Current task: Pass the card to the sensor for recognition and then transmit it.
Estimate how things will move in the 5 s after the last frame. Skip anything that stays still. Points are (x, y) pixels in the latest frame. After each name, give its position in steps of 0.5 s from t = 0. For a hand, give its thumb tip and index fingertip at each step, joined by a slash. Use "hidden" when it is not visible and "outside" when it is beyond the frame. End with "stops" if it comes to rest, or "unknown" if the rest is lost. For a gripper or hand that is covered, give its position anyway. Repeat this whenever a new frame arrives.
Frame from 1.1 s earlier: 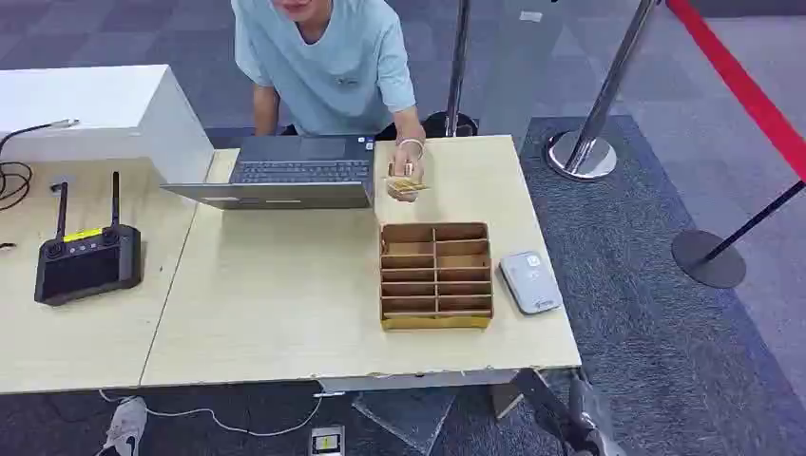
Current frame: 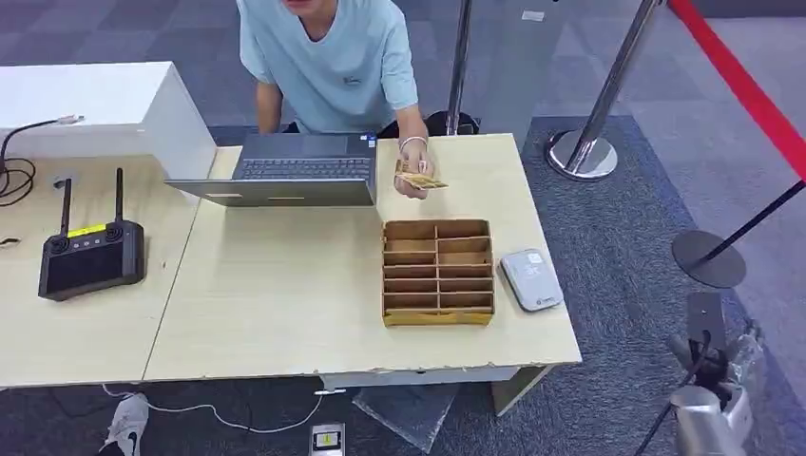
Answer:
gold card: (424, 181) (443, 173) (453, 159) (451, 143) (448, 151) (452, 169) (450, 191) (456, 194) (461, 195) (519, 179) (537, 187)
stack of yellow cards: (411, 175) (421, 164) (428, 156) (430, 147) (432, 152) (435, 165) (437, 180) (435, 190) (424, 179) (414, 168) (416, 164)
hand (human) on the left: (412, 174)/(424, 190) (429, 165)/(441, 181) (440, 151)/(450, 164) (442, 135)/(453, 151) (443, 143)/(453, 159) (442, 161)/(453, 176) (442, 183)/(452, 195) (442, 191)/(451, 196) (418, 183)/(426, 194) (435, 161)/(423, 198) (435, 163)/(432, 187)
right hand (robot): (674, 341)/(749, 324) (718, 278)/(800, 244) (709, 227)/(796, 145) (629, 197)/(684, 102) (527, 192)/(545, 102) (478, 204)/(481, 132) (448, 212)/(451, 163) (452, 205)/(451, 188) (458, 207)/(458, 186) (519, 189)/(524, 169) (535, 197)/(541, 177)

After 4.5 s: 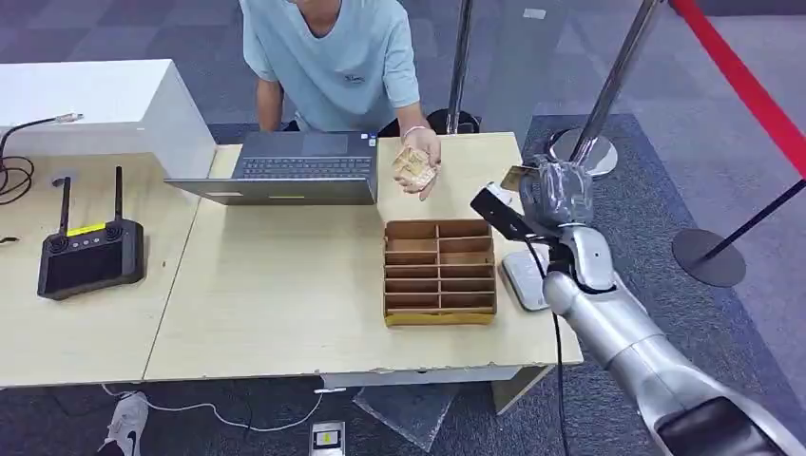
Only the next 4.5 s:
gold card: (519, 179) (537, 187) (551, 199) (547, 222) (542, 236) (536, 243) (531, 243) (530, 218) (526, 193) (514, 175)
stack of yellow cards: (414, 168) (416, 164) (418, 162) (420, 163) (421, 166) (421, 170) (418, 169) (397, 128) (334, 21) (343, 47)
hand (human) on the left: (435, 161)/(423, 198) (435, 163)/(432, 187) (436, 165)/(438, 179) (436, 167)/(439, 182) (435, 164)/(433, 189) (431, 159)/(422, 197) (425, 160)/(422, 188) (402, 125)/(403, 140) (323, 17)/(318, 28) (322, 23)/(324, 45)
right hand (robot): (519, 189)/(524, 169) (535, 197)/(541, 177) (548, 208)/(555, 188) (547, 231)/(553, 212) (542, 245)/(549, 225) (537, 252)/(544, 232) (532, 252)/(540, 232) (531, 227)/(538, 207) (526, 203)/(533, 183) (515, 185)/(520, 165)

